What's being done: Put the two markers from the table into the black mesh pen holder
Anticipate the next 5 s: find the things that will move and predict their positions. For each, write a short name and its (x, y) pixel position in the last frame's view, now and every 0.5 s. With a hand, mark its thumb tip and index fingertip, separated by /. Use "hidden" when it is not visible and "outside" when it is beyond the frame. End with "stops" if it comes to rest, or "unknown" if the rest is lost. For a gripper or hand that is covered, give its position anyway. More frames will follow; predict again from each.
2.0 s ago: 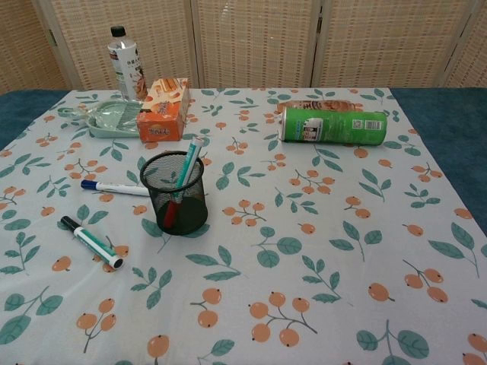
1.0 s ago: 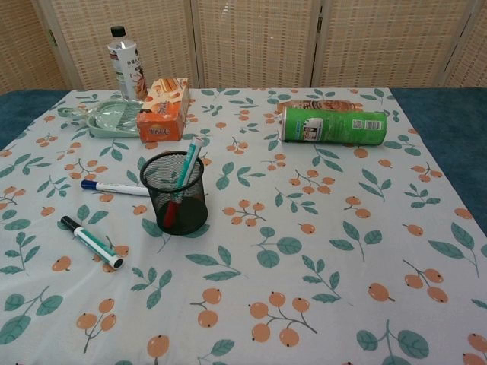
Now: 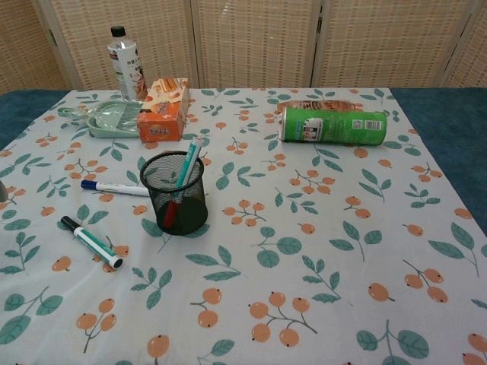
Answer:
teal and white marker with black cap: (91, 242) (91, 242) (91, 242) (91, 242) (91, 242) (91, 242) (97, 246) (80, 190) (88, 89) (155, 105) (193, 122)
five-fingered robot hand: (0, 217)/(4, 200) (22, 225)/(44, 216) (58, 239)/(80, 231) (88, 255)/(114, 241) (97, 259)/(123, 246) (100, 261)/(120, 252) (103, 264)/(116, 258) (90, 201)/(102, 186) (97, 73)/(96, 48) (165, 81)/(158, 63) (205, 98)/(198, 82)

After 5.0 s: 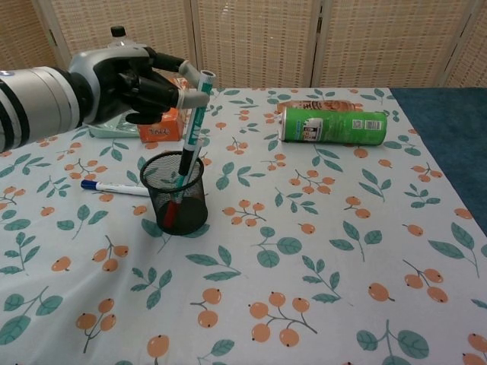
teal and white marker with black cap: (196, 123) (173, 174) (177, 178) stops
white marker with blue cap: (119, 189) (119, 189) (119, 189) (119, 189) (119, 189) (119, 189) (119, 189) (119, 189) (119, 189) (118, 185) (104, 145)
five-fingered robot hand: (208, 99)/(200, 84) (193, 125)/(197, 85) (115, 113)/(128, 67) (30, 181)/(59, 141) (58, 197)/(85, 166) (87, 198)/(116, 171) (95, 194)/(121, 176) (103, 195)/(123, 181) (116, 195)/(127, 184) (117, 192)/(126, 182) (106, 152)/(110, 140)

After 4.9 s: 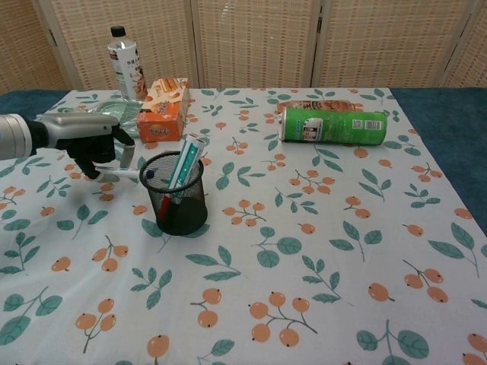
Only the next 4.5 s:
white marker with blue cap: (117, 172) (69, 70) (95, 49) (164, 92) (189, 114) (187, 133) (189, 173) stops
five-fingered robot hand: (117, 179)/(123, 169) (74, 80)/(73, 60) (106, 57)/(97, 40) (173, 102)/(164, 86) (198, 123)/(189, 108) (191, 131)/(183, 111) (171, 115)/(168, 66) (0, 125)/(31, 78) outside outside

